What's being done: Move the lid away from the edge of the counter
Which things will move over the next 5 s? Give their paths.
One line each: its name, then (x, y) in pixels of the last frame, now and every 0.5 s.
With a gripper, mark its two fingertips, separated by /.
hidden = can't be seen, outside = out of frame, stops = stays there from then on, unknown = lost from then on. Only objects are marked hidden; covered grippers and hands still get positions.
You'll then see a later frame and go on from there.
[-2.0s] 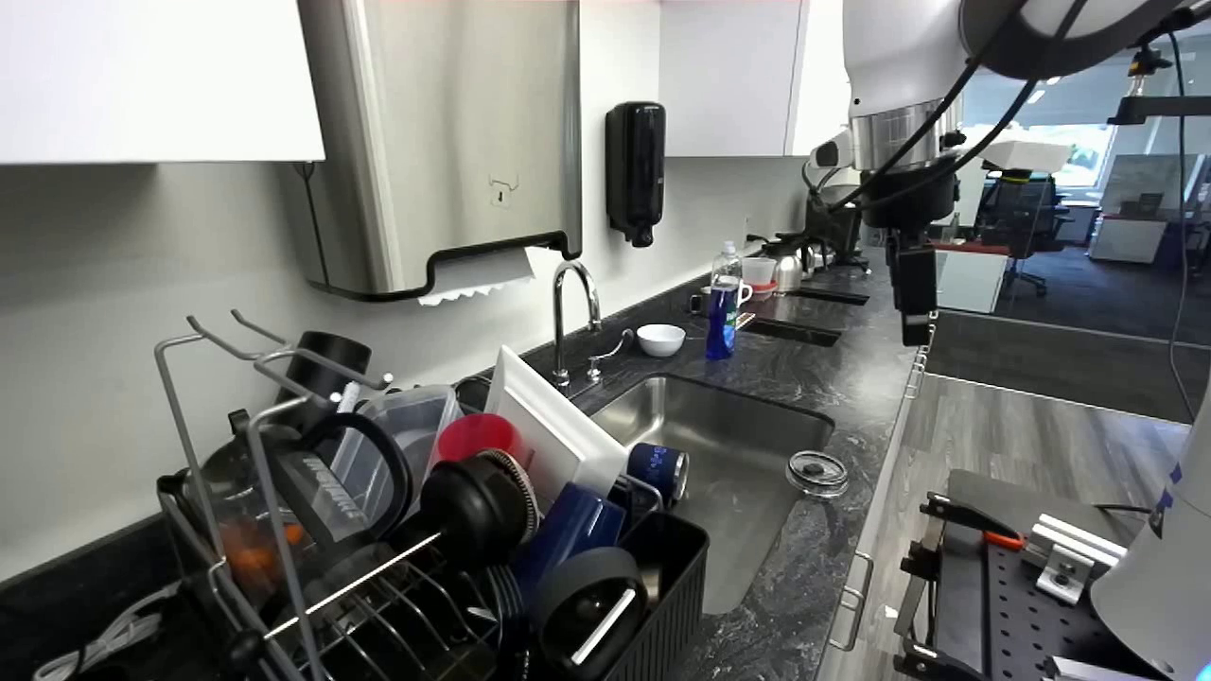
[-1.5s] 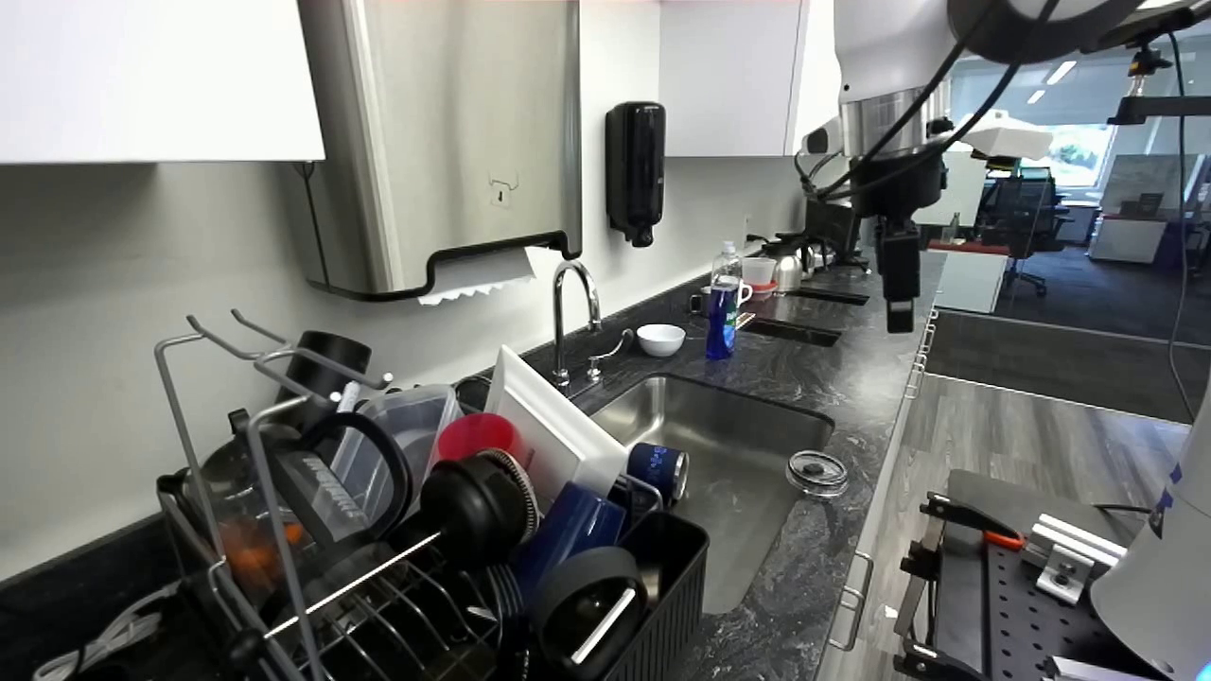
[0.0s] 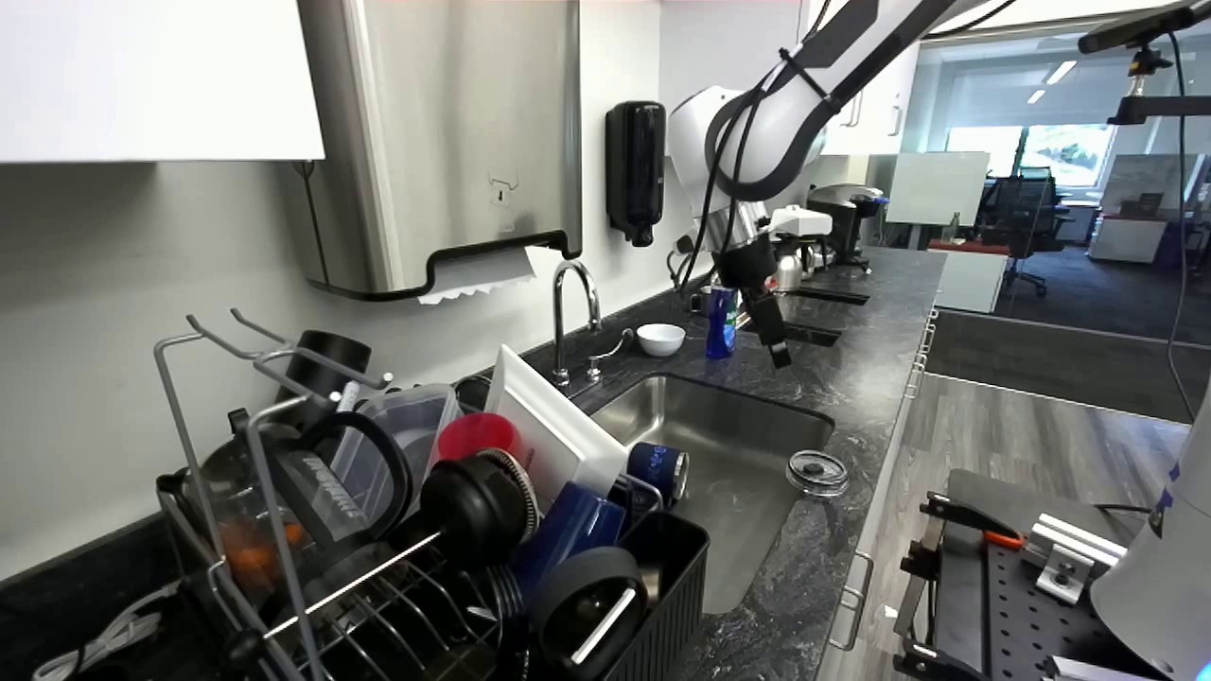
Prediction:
gripper: (768, 342)/(783, 364) (722, 359)/(751, 371) (723, 373)/(761, 374) (743, 378)/(782, 374) (752, 405)/(791, 396) (760, 422)/(797, 409) (767, 434)/(802, 418) (766, 449)/(799, 432) (766, 450)/(799, 433) (768, 454)/(800, 437) (765, 461)/(796, 445)

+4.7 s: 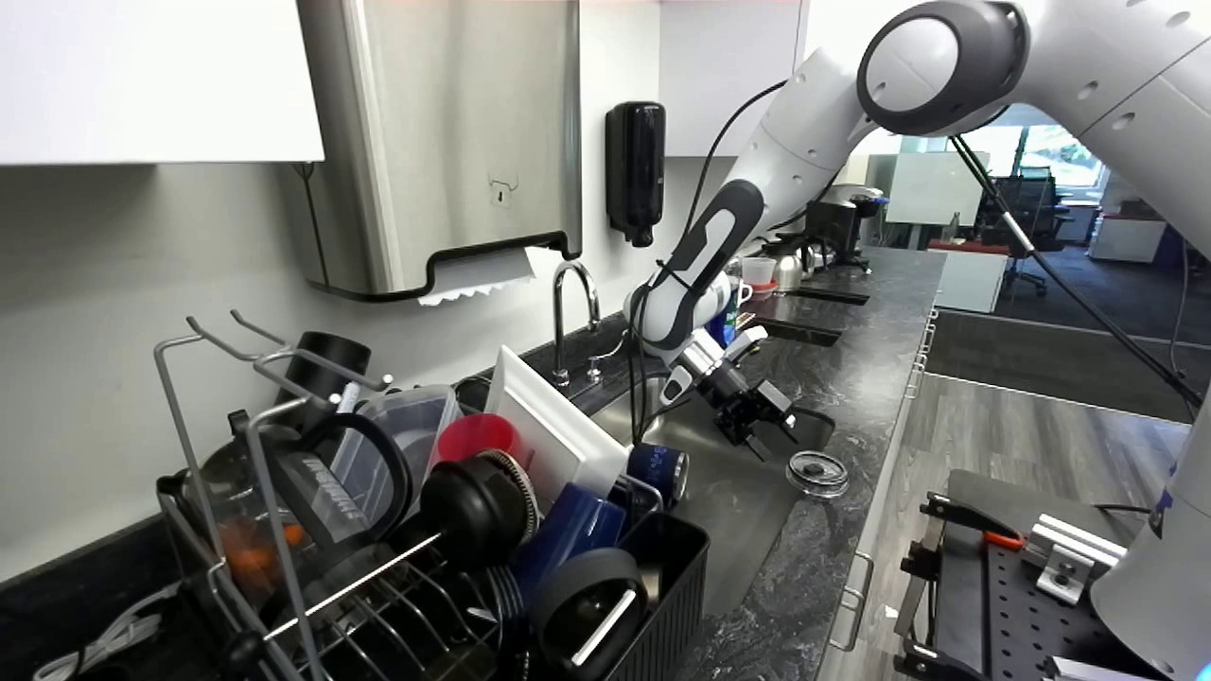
clear round lid: (817, 473) (817, 473) (817, 473) (818, 473) (821, 473) (825, 473) (825, 470) (821, 463) (820, 456) (822, 444) (826, 433)
gripper: (767, 457)/(800, 440) (765, 462)/(796, 446) (781, 463)/(808, 442) (788, 465)/(814, 441) (791, 475)/(816, 449) (802, 471)/(815, 457) (806, 468)/(813, 461) (801, 458)/(808, 450) (797, 452)/(805, 445) (804, 438)/(812, 432) (808, 421)/(817, 416)

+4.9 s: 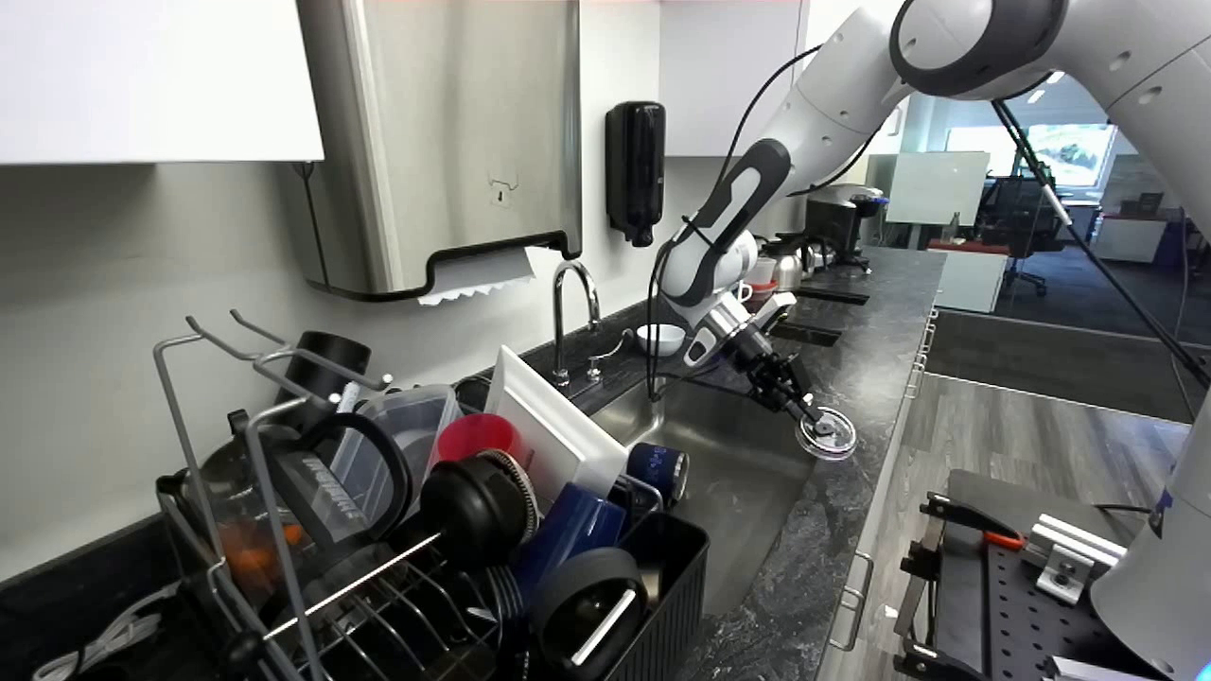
clear round lid: (827, 433) (817, 435) (807, 437) (799, 439) stops

